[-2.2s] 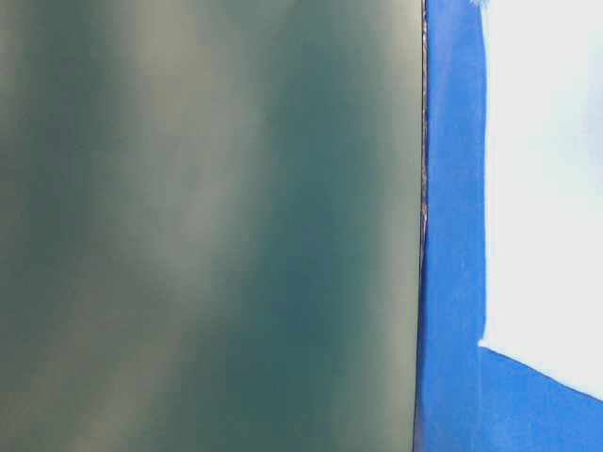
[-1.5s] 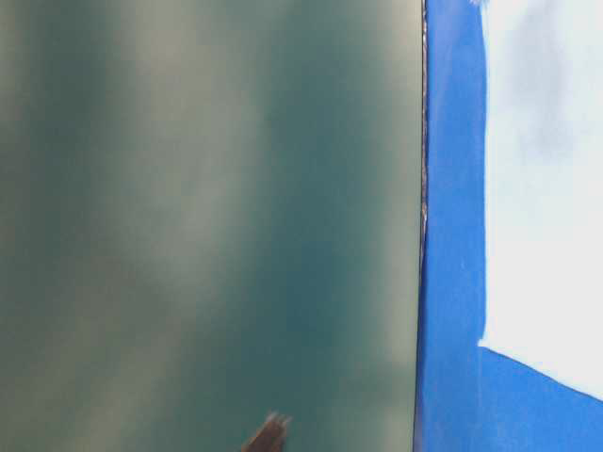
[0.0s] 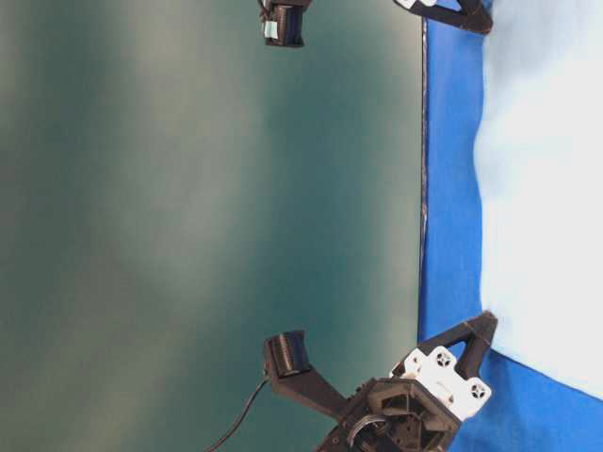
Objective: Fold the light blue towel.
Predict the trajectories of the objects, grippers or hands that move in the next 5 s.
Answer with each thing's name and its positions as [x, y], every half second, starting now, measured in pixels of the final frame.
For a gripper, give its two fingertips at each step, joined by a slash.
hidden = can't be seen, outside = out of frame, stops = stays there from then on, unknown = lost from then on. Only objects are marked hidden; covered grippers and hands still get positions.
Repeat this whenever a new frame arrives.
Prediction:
light blue towel: [546, 188] [526, 187] [524, 186] [552, 197] [574, 202] [581, 202] stops
left gripper: [490, 314]/[495, 319] [446, 316]/[452, 321] [445, 324]/[451, 329] [527, 353]/[533, 361] [588, 383]/[591, 393] [601, 389]/[601, 401] [583, 366]/[601, 382] [532, 337]/[576, 355] [544, 337]/[573, 350] [585, 349]/[595, 357] [591, 352]/[598, 360]
right gripper: [490, 25]/[487, 31] [450, 19]/[448, 24] [447, 6]/[444, 12] outside outside outside outside outside outside outside outside

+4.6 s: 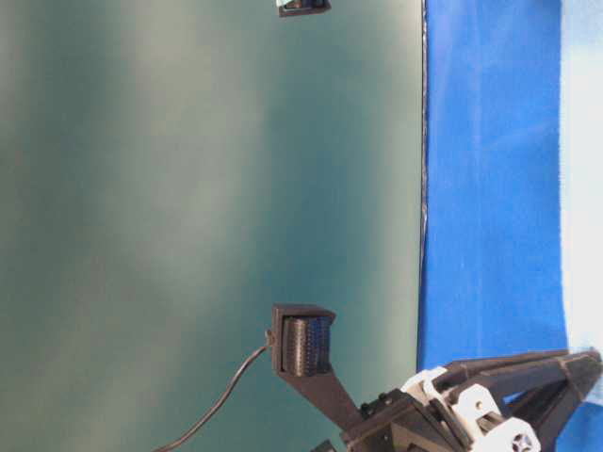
light blue towel: [583, 200] [581, 198] [517, 203] [410, 189] [411, 179] [414, 169] [425, 148] [430, 68] [468, 32] [511, 110] [527, 162]
left gripper: [593, 351]/[599, 359] [591, 352]/[597, 361] [420, 328]/[425, 335] [296, 327]/[303, 335] [296, 251]/[304, 259] [298, 173]/[307, 183] [303, 118]/[315, 129] [329, 42]/[342, 47] [400, 0]/[414, 0] [485, 100]/[498, 107] [526, 178]/[540, 191]
right gripper: outside outside outside outside outside [284, 150]/[280, 155] [272, 174]/[268, 180] [289, 104]/[285, 110] [326, 74]/[323, 80] [352, 147]/[347, 153] [365, 196]/[360, 202]

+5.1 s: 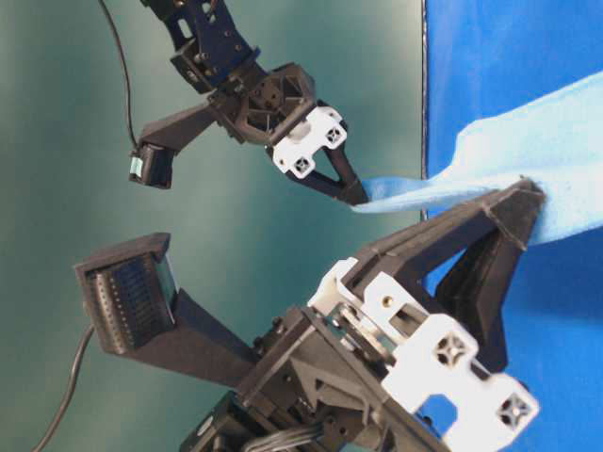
light blue towel: [528, 164] [526, 169] [539, 212] [539, 213] [539, 213] [539, 213] [539, 213] [538, 212] [534, 210] [526, 205] [519, 200]
left gripper: [529, 182]/[543, 194] [537, 200]/[578, 217] [444, 278]/[506, 311] [377, 350]/[418, 381] [330, 396]/[353, 423] [369, 331]/[382, 345] [419, 283]/[426, 290] [460, 271]/[467, 278] [455, 272]/[461, 279] [432, 268]/[438, 274] [404, 264]/[411, 271]
right gripper: [367, 199]/[363, 204] [382, 201]/[378, 207] [348, 172]/[343, 178] [340, 87]/[332, 94] [340, 29]/[329, 36] [370, 85]/[364, 92] [418, 130]/[413, 138] [469, 150]/[464, 158] [474, 151]/[469, 159] [461, 141]/[456, 148] [439, 140]/[434, 147]

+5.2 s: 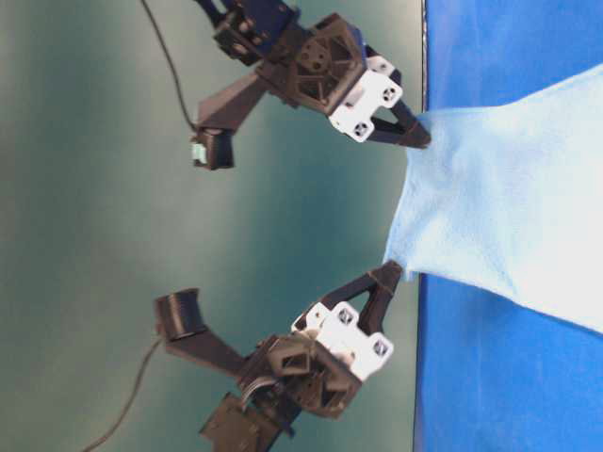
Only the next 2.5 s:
light blue towel: [516, 198] [539, 195] [557, 188] [562, 190] stops
left gripper: [394, 263]/[400, 269] [487, 292]/[494, 300] [546, 309]/[555, 321] [557, 318]/[566, 331] [443, 347]/[459, 376] [328, 377]/[351, 420]
right gripper: [431, 139]/[426, 147] [476, 108]/[470, 117] [530, 91]/[523, 101] [562, 97]/[555, 109] [449, 81]/[442, 92] [335, 65]/[328, 75]

